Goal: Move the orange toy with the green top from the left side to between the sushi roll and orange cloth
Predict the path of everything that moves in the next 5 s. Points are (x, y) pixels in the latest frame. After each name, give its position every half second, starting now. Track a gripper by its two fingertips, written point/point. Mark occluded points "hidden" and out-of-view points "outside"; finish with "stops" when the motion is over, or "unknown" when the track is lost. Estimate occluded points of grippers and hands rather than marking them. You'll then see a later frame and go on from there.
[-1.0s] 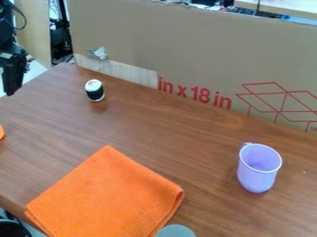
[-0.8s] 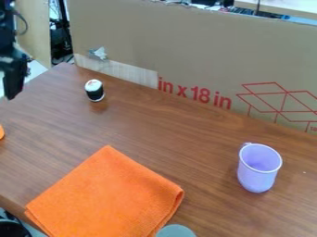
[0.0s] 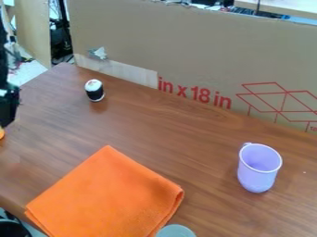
orange toy with green top: (0, 127) (0, 124) (0, 122) (0, 112) (0, 102) (35, 96) (94, 94) (103, 112) (108, 125) stops
black robot gripper: (0, 116)/(3, 127) (0, 121)/(5, 130) (0, 120)/(6, 127) (0, 108)/(4, 114) (0, 96)/(1, 102) (29, 90)/(36, 97) (77, 89)/(96, 95) (87, 106)/(104, 115) (95, 122)/(114, 135) (101, 98)/(125, 111) (39, 79)/(65, 95)

